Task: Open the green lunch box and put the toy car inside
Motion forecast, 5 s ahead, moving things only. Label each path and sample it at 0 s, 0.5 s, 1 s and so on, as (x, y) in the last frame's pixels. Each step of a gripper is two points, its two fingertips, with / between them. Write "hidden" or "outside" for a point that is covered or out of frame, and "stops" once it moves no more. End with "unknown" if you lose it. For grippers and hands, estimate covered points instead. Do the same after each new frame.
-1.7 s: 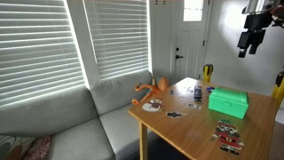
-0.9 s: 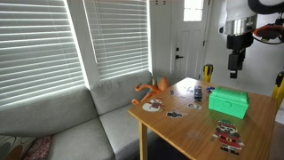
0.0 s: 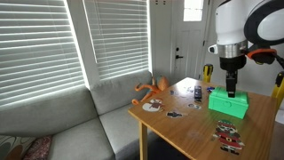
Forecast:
green lunch box: (229, 102) (229, 102) (228, 101) (227, 100) (227, 100) (225, 101) (223, 102) (217, 104) (211, 105) (208, 105) (208, 104)
gripper: (232, 84)/(231, 96) (232, 88)/(230, 100) (233, 88)/(231, 100) (231, 89)/(229, 98) (231, 88)/(228, 96) (229, 90)/(226, 96) (228, 90)/(225, 96) (223, 93)/(219, 95) (218, 95)/(213, 93) (217, 96)/(211, 92) (217, 96)/(211, 91)

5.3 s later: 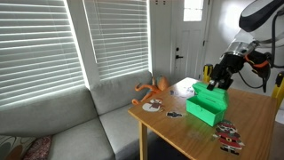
gripper: (216, 96)/(210, 90) (215, 96)/(209, 88) (215, 97)/(211, 88) (214, 98)/(211, 88) (213, 99)/(212, 88) (212, 99)/(210, 88) (213, 100)/(213, 88) (215, 100)/(215, 87) (214, 99)/(214, 87) (214, 100)/(215, 85) (214, 100)/(214, 85)

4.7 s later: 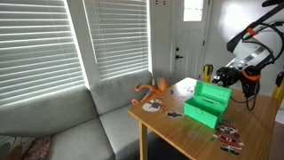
green lunch box: (207, 105) (208, 106) (207, 109) (205, 112) stops
gripper: (214, 100)/(215, 84) (213, 100)/(213, 85) (216, 99)/(213, 87) (219, 97)/(214, 86) (225, 89)/(218, 81) (229, 81)/(222, 75) (232, 81)/(224, 78) (230, 80)/(222, 80) (222, 84)/(214, 85) (218, 85)/(211, 86) (216, 86)/(210, 88)

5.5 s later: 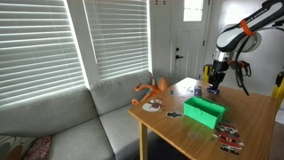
blue toy car: (213, 90) (213, 90) (211, 86) (208, 80) (207, 82) (204, 89) (202, 96) hidden hidden hidden hidden
gripper: (215, 88)/(211, 89) (215, 88)/(212, 89) (216, 83)/(213, 84) (209, 79)/(207, 80) (208, 80)/(207, 81) (204, 87)/(203, 88) (203, 95)/(201, 97) (204, 103)/(201, 105) (205, 102)/(199, 105) (207, 84)/(198, 86) (226, 65)/(219, 66)

